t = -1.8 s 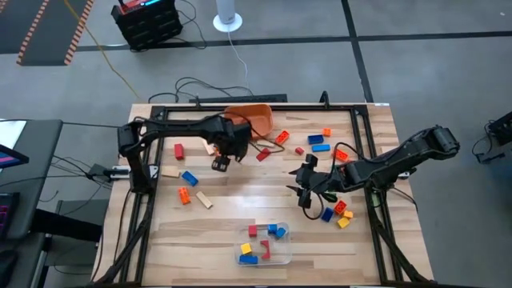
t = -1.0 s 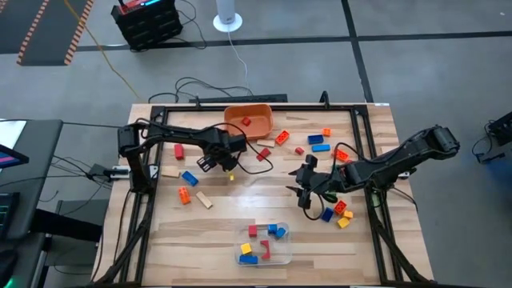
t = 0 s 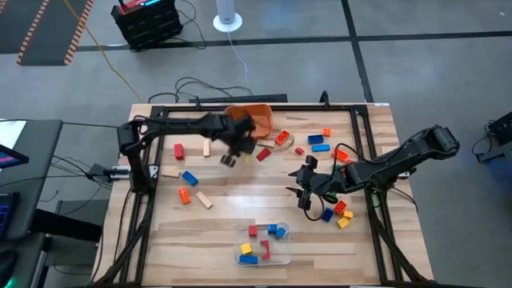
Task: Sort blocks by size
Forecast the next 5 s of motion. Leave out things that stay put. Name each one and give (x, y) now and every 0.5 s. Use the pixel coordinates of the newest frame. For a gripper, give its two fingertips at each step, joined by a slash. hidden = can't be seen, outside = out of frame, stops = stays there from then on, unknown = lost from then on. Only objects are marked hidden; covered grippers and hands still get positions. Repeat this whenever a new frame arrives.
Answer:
long orange block: hidden hidden (258, 199) (262, 223) (269, 236) (272, 239) stops
robot's left gripper: (246, 146)/(244, 150) (252, 143)/(251, 147) (262, 204)/(259, 208) (266, 229)/(263, 235) (265, 216)/(260, 229) (260, 208)/(256, 219) (252, 198)/(249, 208) (246, 184)/(244, 195) (240, 181)/(239, 192) (236, 182)/(234, 193) (235, 166)/(234, 176)
robot's right gripper: (286, 187)/(289, 175) (288, 187)/(290, 174) (292, 179)/(296, 167) (303, 172)/(308, 162) (298, 158)/(305, 148) (297, 150)/(303, 141) (298, 152)/(301, 147) (304, 153)/(305, 142) (310, 150)/(308, 136) (311, 151)/(309, 140) (297, 150)/(297, 143)

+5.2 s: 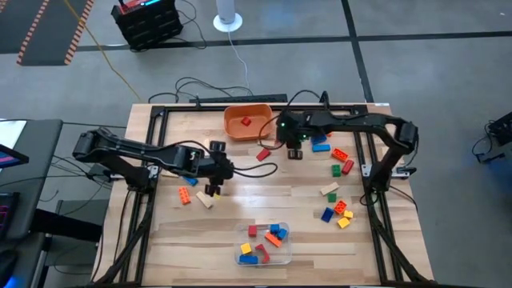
orange studded brick: hidden (282, 138) (282, 138) (282, 138) (283, 137) (285, 136) (287, 135) (280, 171) (275, 225) (270, 236) (268, 238)
robot's left gripper: (230, 161)/(229, 172) (232, 156)/(232, 166) (222, 150)/(224, 161) (221, 153)/(222, 163) (220, 154)/(221, 164) (220, 154)/(221, 165) (220, 154)/(221, 165) (220, 154)/(222, 164) (222, 150)/(224, 160) (200, 166)/(203, 176) (187, 164)/(187, 174)
robot's right gripper: (286, 143)/(286, 136) (259, 130)/(260, 123) (273, 126)/(273, 115) (284, 138)/(283, 128) (282, 143)/(280, 133) (285, 144)/(283, 135) (289, 142)/(289, 136) (277, 185)/(272, 179) (278, 236)/(271, 231) (273, 238)/(267, 227) (277, 219)/(272, 206)

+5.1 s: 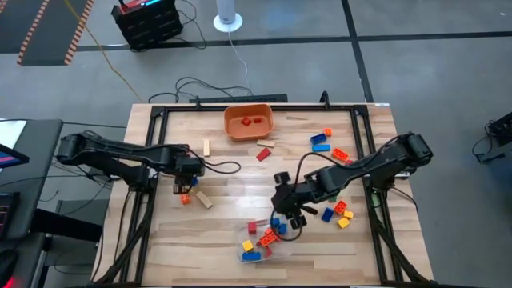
blue brick: (190, 178) hidden hidden hidden (248, 225) (248, 238) stops
plain wooden plank: (204, 199) (204, 199) (204, 199) (204, 199) hidden hidden hidden hidden hidden (245, 230) (246, 232)
robot's left gripper: (189, 166)/(189, 175) (192, 173)/(190, 186) (193, 177)/(192, 184) (233, 189)/(232, 197) (251, 230)/(248, 239) (245, 228)/(239, 241) (211, 200)/(206, 211) (208, 198)/(205, 204) (233, 206)/(231, 211) (253, 227)/(250, 233) (253, 224)/(249, 235)
robot's right gripper: (278, 212)/(274, 199) (289, 196)/(287, 183) (292, 195)/(291, 182) (292, 184)/(294, 172) (292, 181)/(294, 169) (292, 181)/(294, 169) (292, 184)/(294, 172) (291, 184)/(293, 172) (292, 184)/(293, 172) (292, 184)/(293, 172) (296, 184)/(297, 172)

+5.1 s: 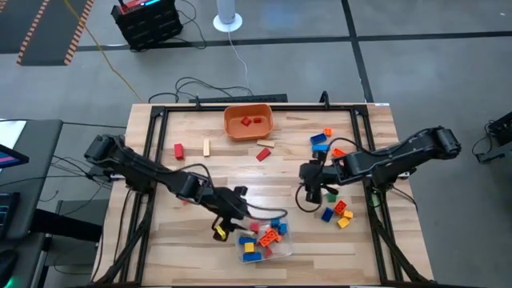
blue brick: (318, 139) hidden hidden hidden hidden hidden (283, 187) (276, 225) (278, 231) (279, 236) (280, 238)
robot's left gripper: (252, 218)/(248, 229) (258, 181)/(255, 192) (253, 177)/(251, 188) (251, 174)/(248, 185) (243, 172)/(241, 183) (237, 174)/(235, 185) (234, 173)/(233, 183) (234, 168)/(235, 178) (233, 168)/(234, 178) (241, 166)/(243, 176) (258, 155)/(262, 163)
robot's right gripper: (301, 184)/(304, 172) (314, 150)/(318, 139) (321, 142)/(322, 130) (322, 144)/(321, 133) (316, 142)/(315, 136) (305, 146)/(304, 139) (285, 197)/(282, 188) (279, 234)/(275, 224) (279, 210)/(275, 197) (279, 171)/(279, 159) (282, 161)/(284, 148)

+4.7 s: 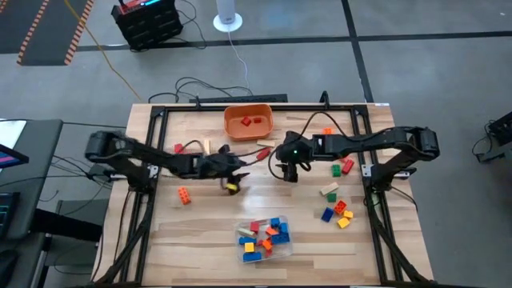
red rectangular block: (263, 154) (263, 154) (263, 154) (264, 154) (264, 154) (263, 158) (263, 161) (263, 167) (261, 192) (259, 232) (261, 232)
robot's left gripper: (247, 163)/(250, 172) (262, 150)/(267, 158) (264, 148)/(269, 157) (264, 151)/(268, 159) (264, 159)/(266, 164) (264, 158)/(267, 166) (264, 155)/(269, 167) (269, 160)/(270, 165) (266, 196)/(265, 202) (265, 234)/(262, 242) (266, 227)/(261, 241)
robot's right gripper: (276, 165)/(277, 153) (285, 161)/(287, 149) (284, 170)/(286, 158) (283, 170)/(285, 158) (284, 171)/(286, 159) (284, 171)/(286, 159) (284, 171)/(286, 159) (286, 173)/(288, 161) (296, 164)/(299, 153) (304, 157)/(309, 147) (318, 153)/(322, 144)

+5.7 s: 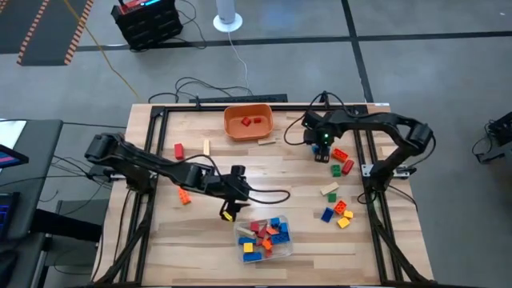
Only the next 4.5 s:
long light blue block: (321, 148) hidden hidden hidden (272, 235) (266, 233) stops
robot's left gripper: (253, 190)/(251, 204) (240, 173)/(240, 186) (226, 160)/(229, 172) (223, 160)/(227, 172) (223, 161)/(227, 173) (220, 163)/(224, 175) stops
robot's right gripper: (319, 154)/(320, 144) (318, 154)/(318, 149) (299, 164)/(299, 159) (283, 227)/(279, 221) (278, 239)/(272, 228) (311, 193)/(310, 182) (323, 195)/(319, 185) (331, 195)/(327, 185) (322, 193)/(320, 188) (283, 216)/(280, 210)

